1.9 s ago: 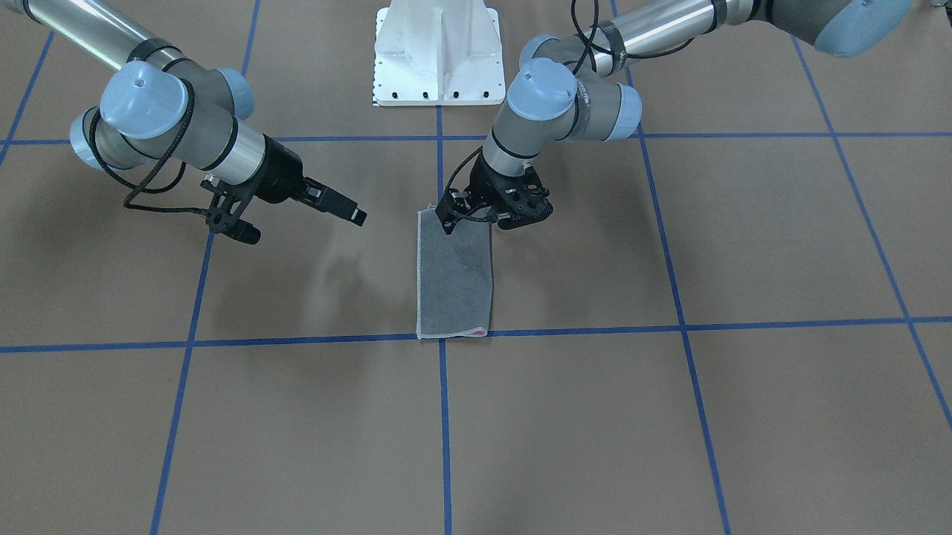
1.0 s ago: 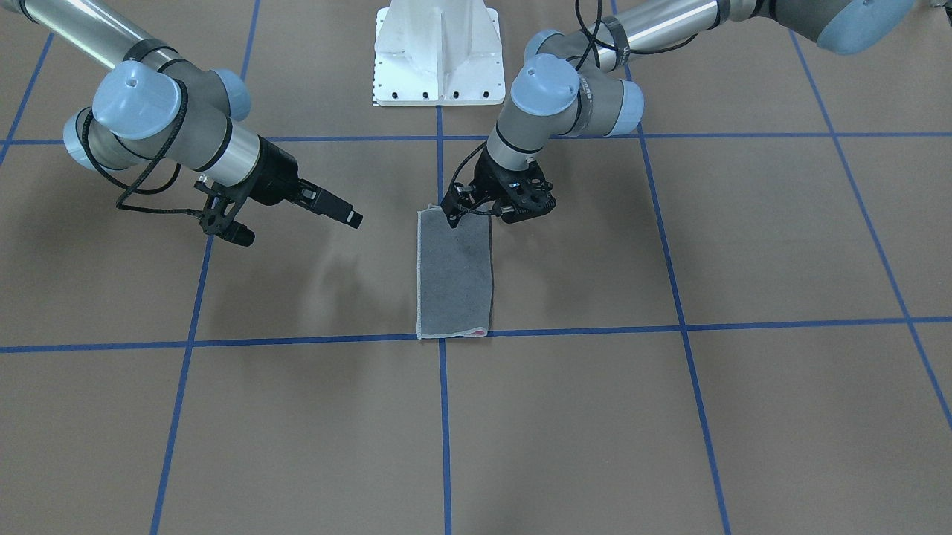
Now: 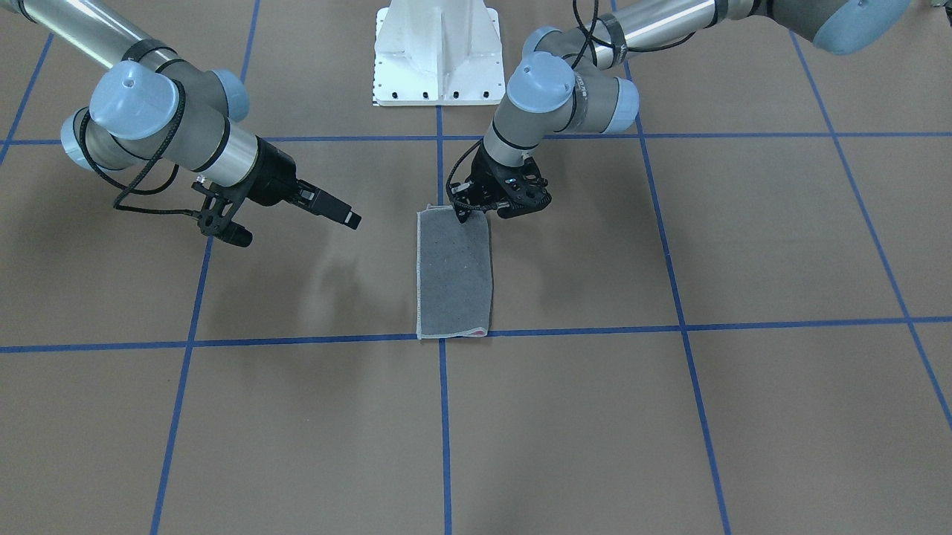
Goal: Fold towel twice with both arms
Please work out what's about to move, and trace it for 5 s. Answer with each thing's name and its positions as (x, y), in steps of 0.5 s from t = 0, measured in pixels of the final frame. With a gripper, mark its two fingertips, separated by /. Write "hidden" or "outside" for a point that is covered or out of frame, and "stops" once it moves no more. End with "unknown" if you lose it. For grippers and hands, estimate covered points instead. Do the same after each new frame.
grey towel with pink lining: (454, 273) (451, 265) (449, 263) (452, 281) (455, 299) (454, 300) (454, 301) (456, 302) stops
robot's left gripper: (478, 215)/(456, 220) (457, 207)/(456, 207) (446, 214)/(445, 214) (453, 268)/(452, 269) (471, 301)/(470, 301) (472, 307)/(471, 308) (464, 314)/(463, 314) (476, 310)/(453, 324) (489, 309)/(449, 334) (481, 312)/(442, 336) (468, 319)/(428, 343)
robot's right gripper: (358, 223)/(324, 209) (356, 225)/(322, 210) (350, 227)/(316, 211) (348, 227)/(315, 211) (345, 230)/(311, 214) stops

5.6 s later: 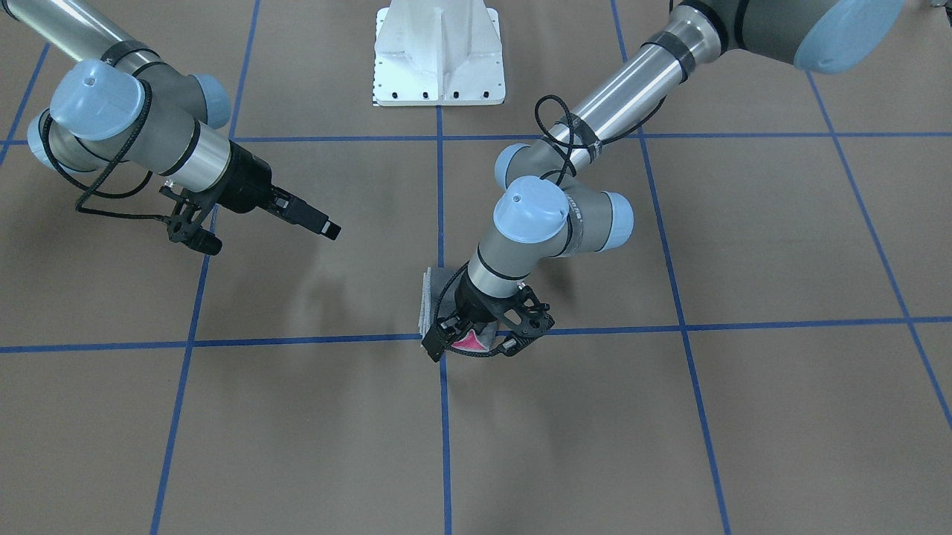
robot's left gripper: (472, 334)/(433, 358) (477, 339)/(438, 363) (487, 349)/(449, 375) (508, 368)/(469, 396) (577, 379)/(536, 411) (709, 358)/(664, 379) (899, 326)/(831, 336) outside/(951, 305) outside outside outside
robot's right gripper: (338, 234)/(305, 218) (337, 235)/(305, 219) (337, 235)/(305, 219) (333, 238)/(301, 221) (278, 264)/(246, 249) (153, 298)/(110, 289) outside outside outside outside outside

